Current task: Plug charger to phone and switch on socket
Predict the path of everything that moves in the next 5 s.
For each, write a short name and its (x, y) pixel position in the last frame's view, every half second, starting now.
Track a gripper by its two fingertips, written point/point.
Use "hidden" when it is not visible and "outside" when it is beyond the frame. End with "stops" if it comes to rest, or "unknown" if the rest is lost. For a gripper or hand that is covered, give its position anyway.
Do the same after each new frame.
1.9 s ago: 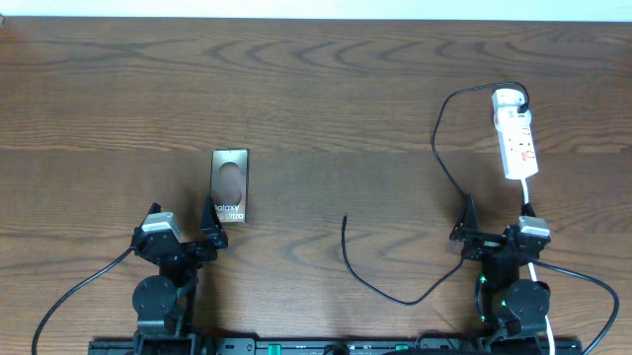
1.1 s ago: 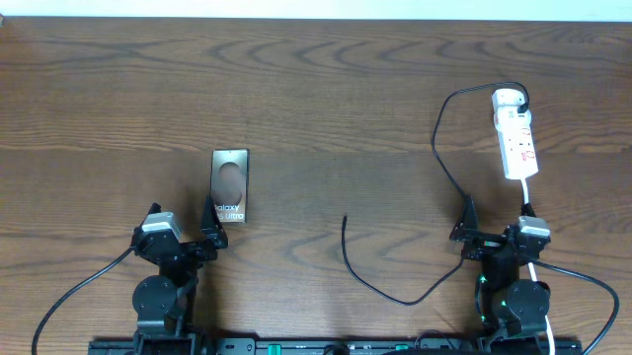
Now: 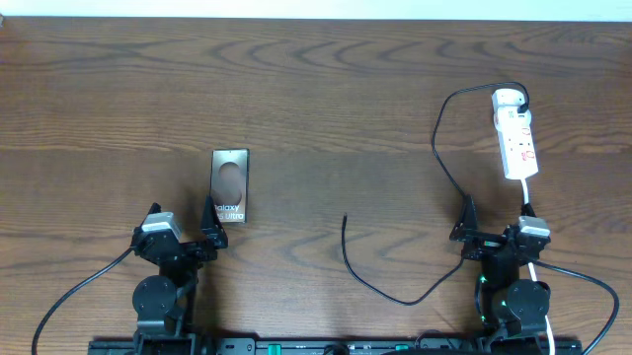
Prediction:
robot's left gripper: (162, 205)/(210, 199) (162, 205)/(210, 199) (162, 205)/(210, 199) (163, 205)/(211, 200) (151, 182)/(203, 175) (161, 112)/(214, 108) (181, 126)/(230, 122) (189, 159)/(236, 155) (202, 175)/(246, 171) (207, 173)/(251, 170) (210, 181)/(253, 178)

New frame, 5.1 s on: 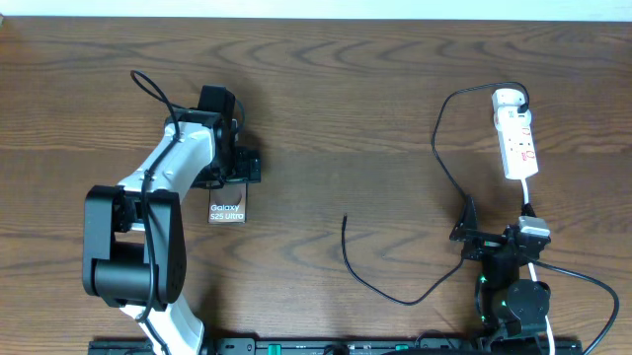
robot's left gripper: (210, 180)/(253, 177) (210, 185)/(253, 182) (211, 183)/(254, 180) (210, 191)/(253, 190) stops

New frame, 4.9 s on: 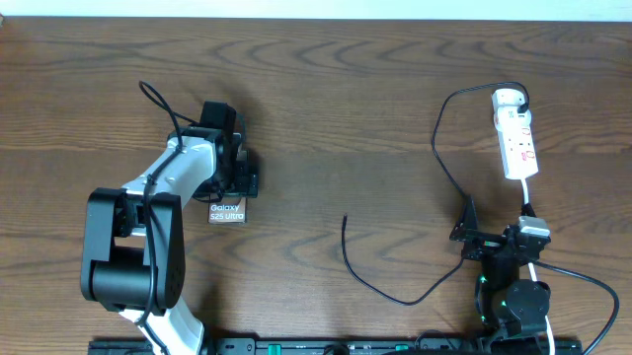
Galaxy smartphone: (229, 185) (228, 185) (228, 185) (228, 185) (228, 185) (228, 185) (228, 185) (226, 185) (235, 175) (246, 162) (258, 149)
robot's left gripper: (212, 192)/(250, 192) (215, 191)/(247, 191) (213, 191)/(251, 192) (215, 191)/(248, 192) (216, 191)/(247, 191) (216, 191)/(247, 191) (216, 191)/(247, 191) (214, 192)/(246, 193) (213, 171)/(246, 171) (247, 164)/(273, 152) (258, 165)/(264, 130)

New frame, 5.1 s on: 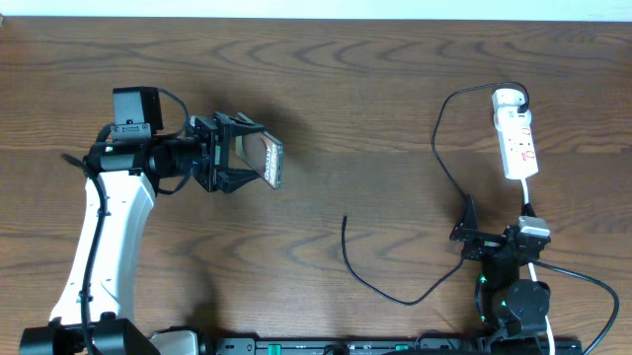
Galaxy smartphone: (259, 150) (259, 146) (259, 145) (258, 146) (255, 149) (243, 165) (231, 178) (230, 181) (230, 182) (240, 184) (247, 185)
robot's left gripper: (260, 167)/(263, 129) (264, 163)/(259, 123) (265, 163)/(259, 123) (265, 163)/(259, 123) (260, 167)/(254, 128) (242, 192)/(238, 155) (229, 197)/(226, 161) (229, 199)/(227, 163) (231, 200)/(229, 164) (243, 202)/(243, 166) (248, 203)/(249, 167)
robot's right gripper: (471, 196)/(524, 206) (471, 196)/(524, 206) (471, 196)/(524, 206) (457, 199)/(509, 202) (448, 198)/(500, 193) (390, 144)/(426, 133) (335, 136)/(347, 140) (296, 155)/(305, 160) (268, 176)/(278, 178) (251, 187)/(263, 188) (250, 187)/(256, 188)

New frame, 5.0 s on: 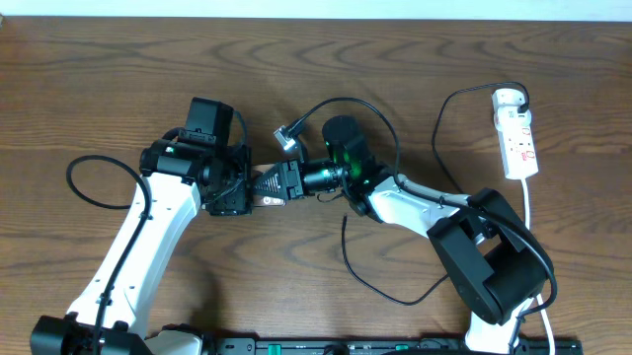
Galaxy smartphone: (247, 185) (247, 185) (250, 186) (251, 186) (254, 184) (294, 138) (329, 88) (311, 92) (286, 112) (276, 125) (269, 135)
robot's left gripper: (248, 203)/(249, 167) (248, 203)/(249, 167) (252, 203)/(253, 167) (252, 203)/(253, 167) (251, 208)/(255, 161) (258, 158)/(275, 117) (263, 121)/(279, 86) (265, 123)/(266, 97) (253, 118)/(253, 90) (235, 115)/(232, 86) (235, 110)/(232, 85)
robot's right gripper: (250, 187)/(256, 188) (252, 187)/(256, 188) (253, 187)/(255, 187) (254, 186)/(254, 187) (259, 183)/(259, 183) (309, 137)/(309, 137) (342, 90)/(342, 90) (326, 92)/(326, 92) (290, 119)/(290, 119) (280, 131)/(280, 131) (273, 136)/(273, 137)

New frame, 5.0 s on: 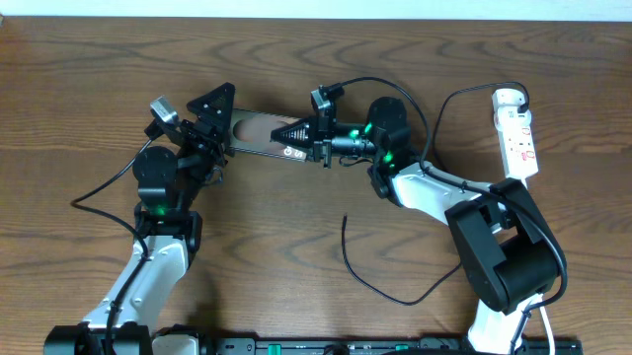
Galaxy smartphone: (269, 135) (261, 136) (258, 136) (257, 137) (256, 137) (256, 137) (258, 136) (259, 128) (255, 125) (249, 125) (245, 125)
robot's left gripper: (235, 110)/(232, 85) (233, 110)/(230, 86) (231, 110)/(229, 91) (229, 109)/(225, 92) (230, 111)/(226, 88) (230, 111)/(227, 89) (233, 112)/(229, 90) (245, 116)/(241, 97) (241, 111)/(240, 104) stops
robot's right gripper: (273, 136)/(273, 137) (267, 137)/(267, 137) (265, 138)/(265, 138) (264, 137)/(264, 138) (263, 138)/(263, 138) (263, 137)/(263, 138) (265, 135)/(265, 135) (268, 130)/(268, 130) (265, 128)/(265, 128) (263, 128)/(263, 129) (259, 127)/(264, 141)

